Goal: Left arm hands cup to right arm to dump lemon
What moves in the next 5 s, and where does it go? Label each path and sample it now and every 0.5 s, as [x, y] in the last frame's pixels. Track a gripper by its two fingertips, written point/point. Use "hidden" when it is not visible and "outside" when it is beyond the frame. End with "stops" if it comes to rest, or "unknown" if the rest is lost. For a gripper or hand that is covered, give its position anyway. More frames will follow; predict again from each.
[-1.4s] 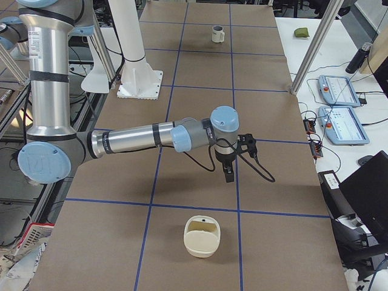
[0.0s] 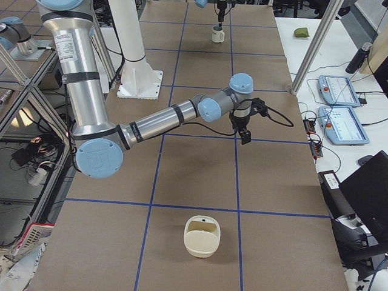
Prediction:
white mug: [218, 34] [218, 34] [219, 34] [228, 33] [240, 31] [248, 32] [248, 39] [246, 44] [243, 48] [240, 52] [237, 54]
robot's left gripper: [221, 23]/[219, 28] [220, 28]/[219, 32] [219, 30]/[219, 31] [223, 28]/[223, 28] [237, 27]/[237, 28] [242, 30]/[243, 30] [241, 37]/[242, 37] [243, 39]/[243, 39] [240, 43]/[241, 43] [233, 49]/[233, 49] [230, 51]/[230, 51]
robot's right gripper: [235, 129]/[243, 143] [235, 129]/[243, 143] [235, 127]/[244, 142] [242, 117]/[253, 130] [249, 110]/[262, 120] [248, 93]/[261, 99] [241, 69]/[254, 74] [232, 59]/[243, 63] [230, 55]/[240, 59] stops

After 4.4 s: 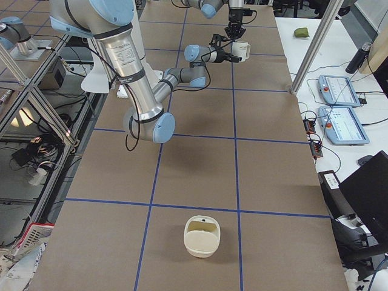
white mug: [240, 52] [237, 54] [236, 55] [235, 55] [235, 55] [235, 55] [236, 56] [239, 60] [241, 64] [243, 71] [239, 85]
robot's left gripper: [233, 48]/[234, 48] [230, 51]/[231, 51] [229, 51]/[230, 51] [229, 51]/[230, 51] [229, 51]/[229, 51] [229, 51]/[229, 51] [226, 46]/[235, 47] [235, 30]/[245, 30] [238, 30]/[245, 31] [239, 26]/[239, 30] [237, 16]/[234, 22]
robot's right gripper: [230, 55]/[241, 59] [230, 56]/[240, 60] [231, 56]/[241, 60] [231, 56]/[241, 60] [231, 56]/[242, 60] [232, 56]/[241, 60] [232, 57]/[241, 60] [233, 58]/[242, 62] [237, 65]/[246, 70] [238, 72]/[247, 80] [235, 84]/[242, 94]

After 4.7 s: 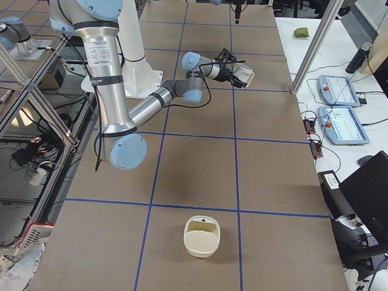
white mug: [243, 75] [235, 94] [226, 125] [219, 154] [213, 176] [208, 195] [209, 194] [209, 198] [208, 203] [207, 203] [210, 197]
yellow lemon slice: hidden hidden hidden [218, 156] [212, 178] [207, 196] hidden hidden [206, 226] [204, 229] [203, 231]
robot's left gripper: [238, 20]/[236, 25] [237, 15]/[234, 20] [235, 14]/[231, 19] [234, 13]/[230, 18] [234, 12]/[230, 17] stops
robot's right gripper: [238, 77]/[246, 85] [230, 94]/[237, 105] [223, 119]/[228, 135] [218, 149]/[220, 169] [216, 170]/[215, 188] [213, 181]/[210, 194] [216, 184]/[212, 189] [218, 194]/[214, 190] [216, 205]/[213, 194] [215, 206]/[213, 194] [218, 189]/[216, 189]

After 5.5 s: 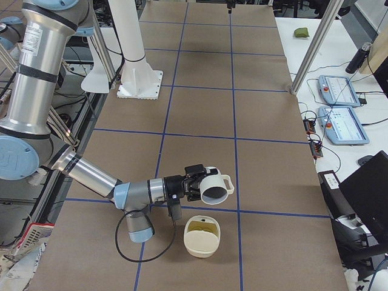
white mug: [214, 187] [226, 165] [237, 142] [244, 122] [248, 103] [253, 84] [251, 74] [249, 67] [247, 60] [244, 58] [242, 57]
robot's left gripper: [233, 10]/[229, 15] [231, 10]/[227, 15] [230, 11]/[226, 16] [229, 11]/[226, 16] [231, 12]/[229, 17] [235, 16]/[236, 20] [236, 23]/[239, 26] [233, 29]/[238, 31] [233, 37]/[239, 38] [232, 42]/[239, 43] [232, 43]/[240, 44]
robot's right gripper: [219, 172]/[218, 187] [214, 162]/[218, 182] [226, 144]/[232, 162] [247, 113]/[254, 129] [252, 93]/[259, 105] [249, 82]/[256, 91] [244, 79]/[253, 84] [244, 71]/[253, 75] [244, 62]/[251, 66] [240, 60]/[247, 65] [239, 59]/[246, 64]

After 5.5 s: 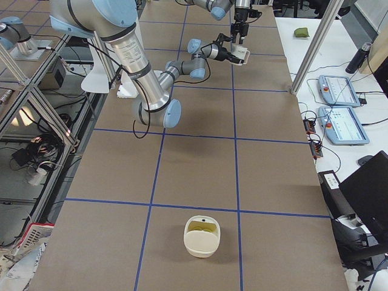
robot's left gripper: [233, 45]/[240, 46] [234, 46]/[239, 47] [234, 48]/[238, 49] [233, 49]/[236, 50] stops
robot's right gripper: [236, 57]/[243, 62] [235, 55]/[241, 60] [234, 56]/[241, 61] [234, 58]/[241, 62] [234, 58]/[241, 62] [234, 58]/[241, 62] [234, 58]/[241, 62] [233, 58]/[241, 63] [231, 57]/[239, 61] [222, 57]/[229, 62] [216, 51]/[223, 56]

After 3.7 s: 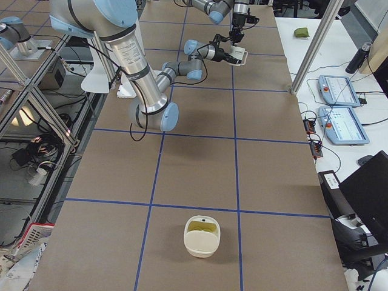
white mug: [238, 56] [237, 56] [237, 56] [238, 55] [242, 50] [238, 44] [231, 37] [226, 35] [223, 34] stops
robot's left gripper: [233, 51]/[233, 52] [233, 52]/[233, 52] [233, 52]/[234, 52] [235, 51]/[235, 51] [238, 46]/[239, 46] [238, 40]/[238, 40] [230, 32]/[230, 32] [224, 29]/[224, 29] [222, 29]/[222, 29] [223, 26]/[222, 29] [226, 8]/[224, 14]
robot's right gripper: [233, 57]/[241, 62] [228, 57]/[235, 62] [217, 55]/[225, 60] [220, 50]/[227, 56] [234, 59]/[241, 66] [249, 77]/[256, 86] [256, 93]/[263, 104] [262, 115]/[268, 128] [261, 131]/[269, 145] [258, 139]/[265, 154] [253, 147]/[260, 163]

